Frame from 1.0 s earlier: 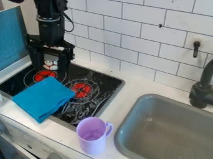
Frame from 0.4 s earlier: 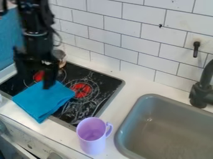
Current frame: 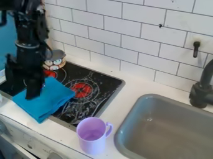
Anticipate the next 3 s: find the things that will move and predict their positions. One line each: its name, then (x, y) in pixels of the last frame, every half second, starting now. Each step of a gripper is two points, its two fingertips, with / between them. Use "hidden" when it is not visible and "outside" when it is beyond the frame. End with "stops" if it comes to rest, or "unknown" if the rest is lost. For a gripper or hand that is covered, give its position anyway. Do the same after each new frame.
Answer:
blue folded cloth: (44, 99) (43, 98) (49, 95) (64, 86) (80, 79) stops
black robot gripper: (12, 88)/(31, 99) (23, 94)/(38, 105) (34, 94)/(48, 104) (51, 86)/(65, 94) (64, 77)/(79, 84) (58, 70)/(76, 76) (53, 63)/(73, 68)

